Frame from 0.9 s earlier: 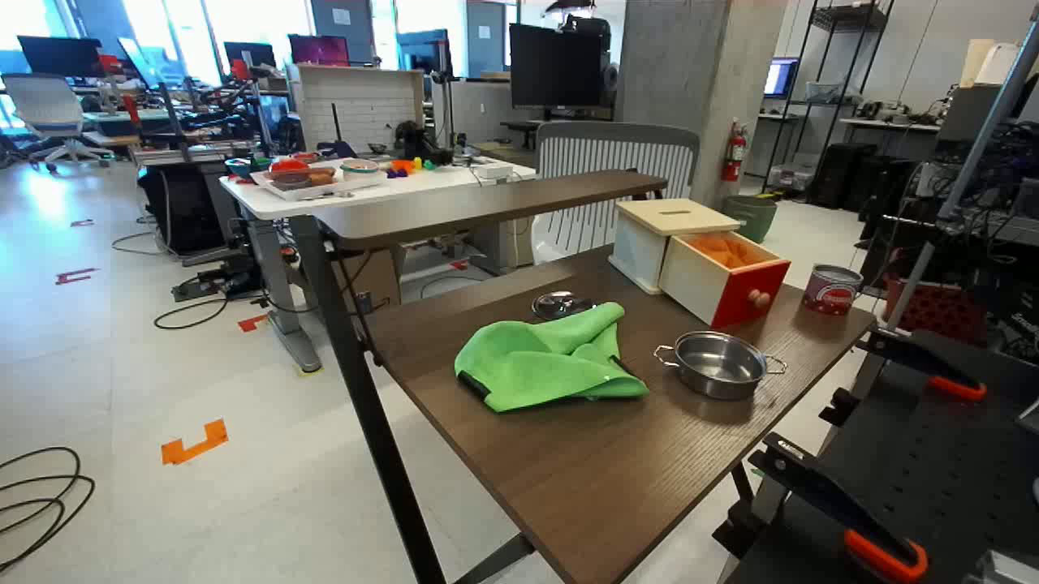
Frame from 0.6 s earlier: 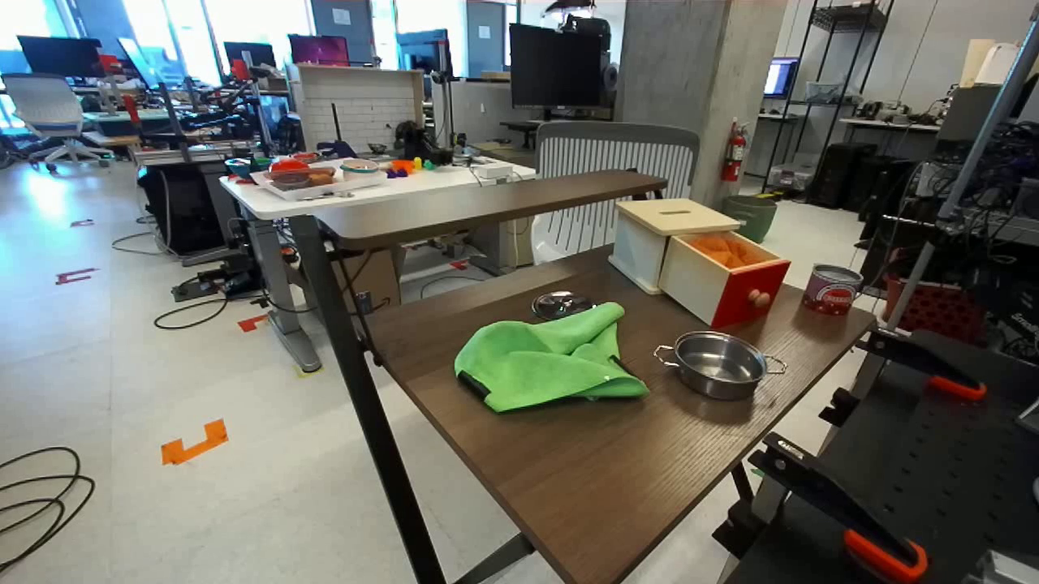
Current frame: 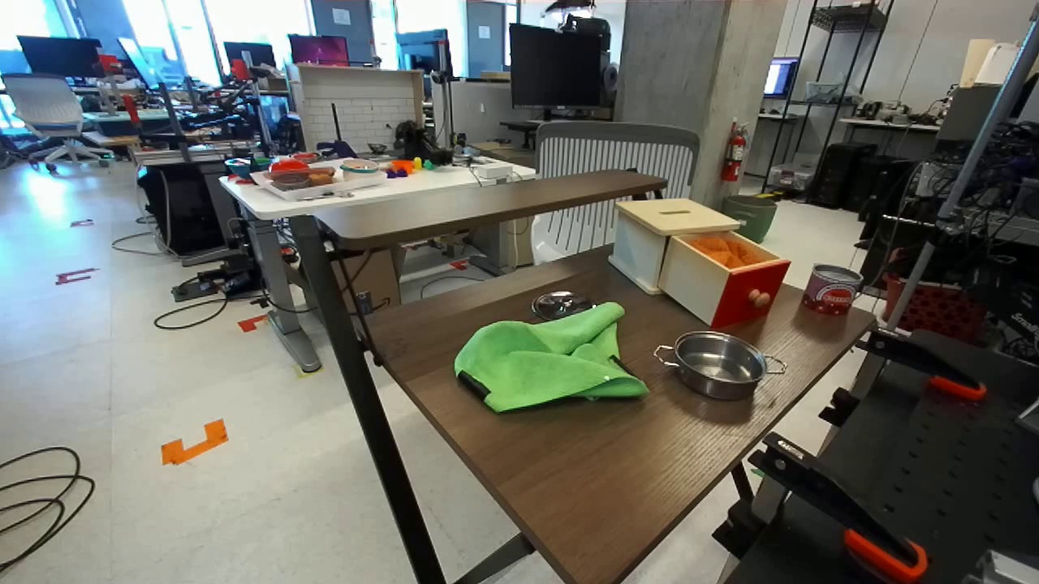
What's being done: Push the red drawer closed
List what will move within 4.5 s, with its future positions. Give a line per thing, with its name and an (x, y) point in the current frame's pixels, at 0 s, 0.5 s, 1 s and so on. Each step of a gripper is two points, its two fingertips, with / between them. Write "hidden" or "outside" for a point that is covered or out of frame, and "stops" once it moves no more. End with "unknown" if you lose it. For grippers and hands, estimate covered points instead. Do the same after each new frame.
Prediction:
red-fronted wooden drawer: (726, 279) (726, 279) (726, 279) (726, 279) (726, 280) (714, 274) (699, 264) (681, 254) (674, 250) (674, 250)
gripper: outside outside/(1032, 176) (907, 207)/(868, 225) (854, 252)/(810, 269) (818, 283)/(769, 297) (786, 283)/(736, 293) (763, 266)/(714, 273) (739, 255)/(690, 259) (731, 253)/(682, 256) (780, 244)/(727, 247)

